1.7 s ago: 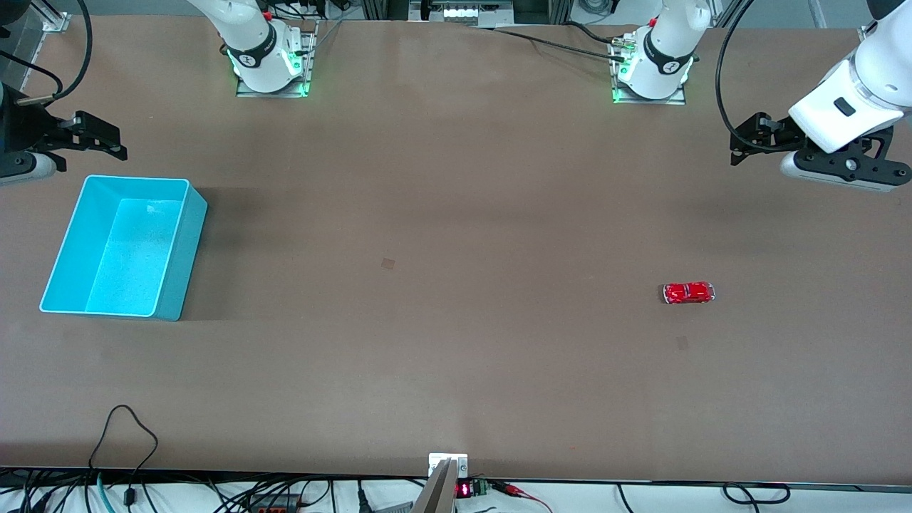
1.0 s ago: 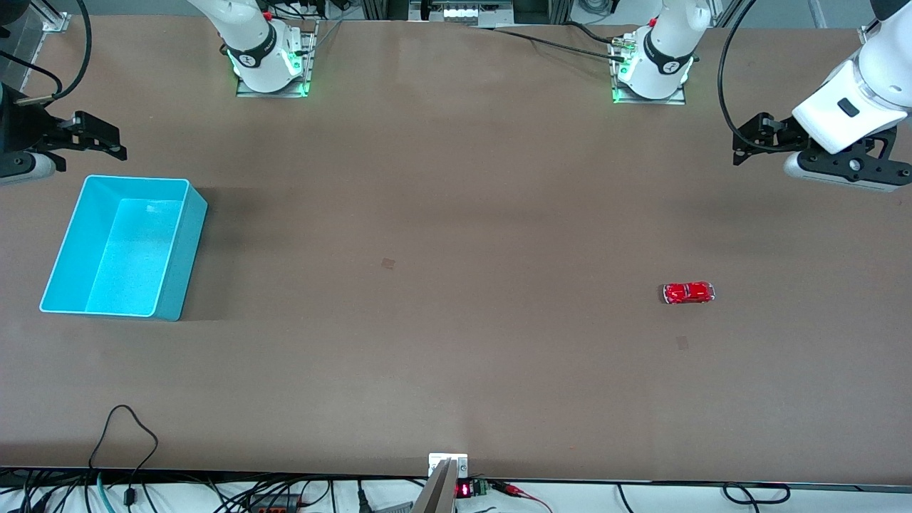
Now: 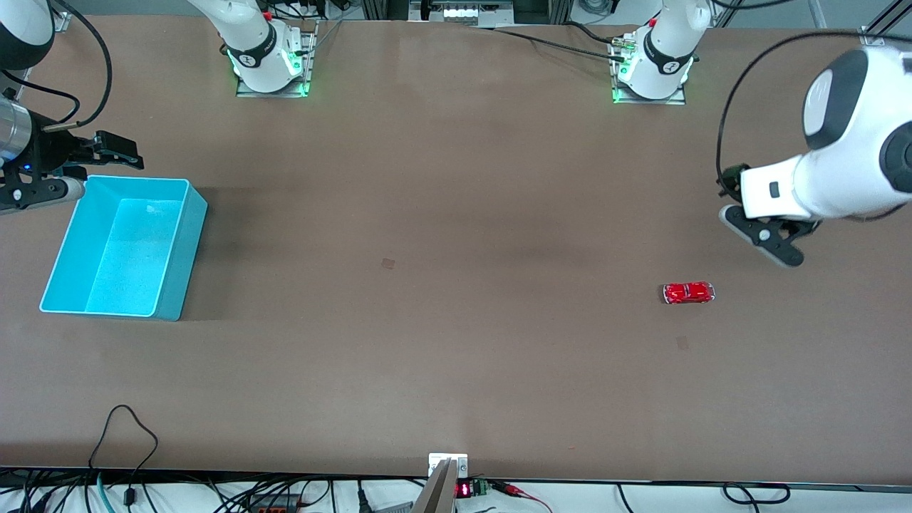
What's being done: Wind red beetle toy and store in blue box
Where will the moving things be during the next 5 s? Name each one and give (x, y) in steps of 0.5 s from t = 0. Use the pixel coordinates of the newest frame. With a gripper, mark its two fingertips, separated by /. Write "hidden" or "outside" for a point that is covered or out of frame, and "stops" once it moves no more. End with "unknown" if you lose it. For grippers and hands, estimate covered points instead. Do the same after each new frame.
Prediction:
red beetle toy car: (688, 292) (688, 292) (688, 292) (688, 292) (687, 293) (700, 294) (718, 294) (726, 293) (674, 291) (567, 287) (455, 283)
robot's left gripper: (725, 192)/(766, 222) (726, 245)/(744, 287) (702, 257)/(712, 295) (698, 270)/(703, 301) (695, 282)/(697, 299) (694, 284)/(695, 299) (721, 284)/(723, 299) (740, 283)/(742, 299) (751, 273)/(756, 311) (773, 245)/(789, 287) (789, 218)/(821, 258)

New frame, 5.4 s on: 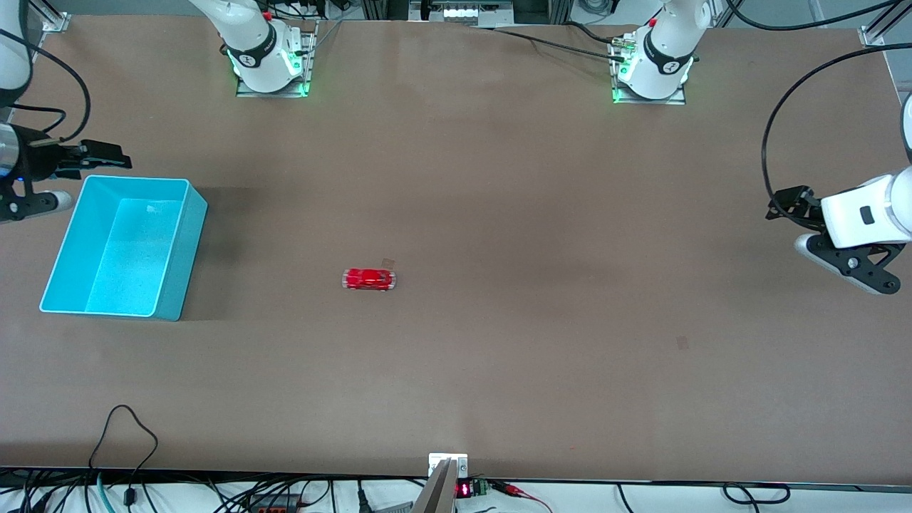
red beetle toy car: (369, 279) (332, 277) (321, 276) (321, 276) (321, 276) (321, 276) (316, 280) (312, 283) (308, 286) (212, 284) (111, 254)
robot's left gripper: (771, 214)/(818, 241) (751, 218)/(806, 224) (758, 194)/(815, 197) (753, 193)/(810, 198) stops
robot's right gripper: (82, 174)/(128, 164) (144, 210)/(184, 187) (217, 244)/(241, 208) (270, 264)/(286, 227) (300, 271)/(311, 235) (308, 279)/(318, 243) (318, 288)/(326, 253) (322, 281)/(326, 264) (304, 293)/(311, 276) (210, 288)/(228, 275) (94, 253)/(117, 247)

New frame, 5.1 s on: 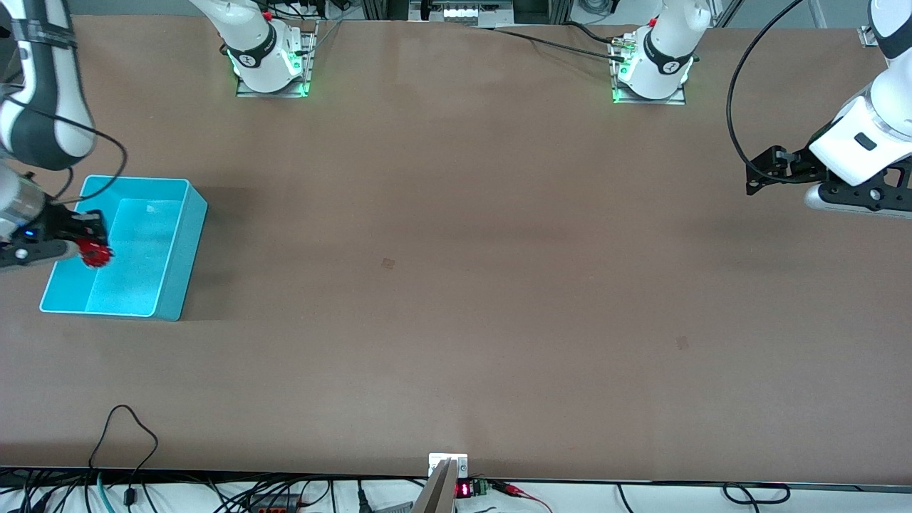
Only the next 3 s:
red beetle toy car: (91, 247) (111, 227) (139, 221) (150, 221) stops
robot's right gripper: (80, 245)/(103, 241) (98, 229)/(119, 228) (129, 225)/(148, 226) (141, 223)/(159, 225) (135, 222)/(162, 224) (97, 222)/(137, 226) (29, 214)/(82, 214)

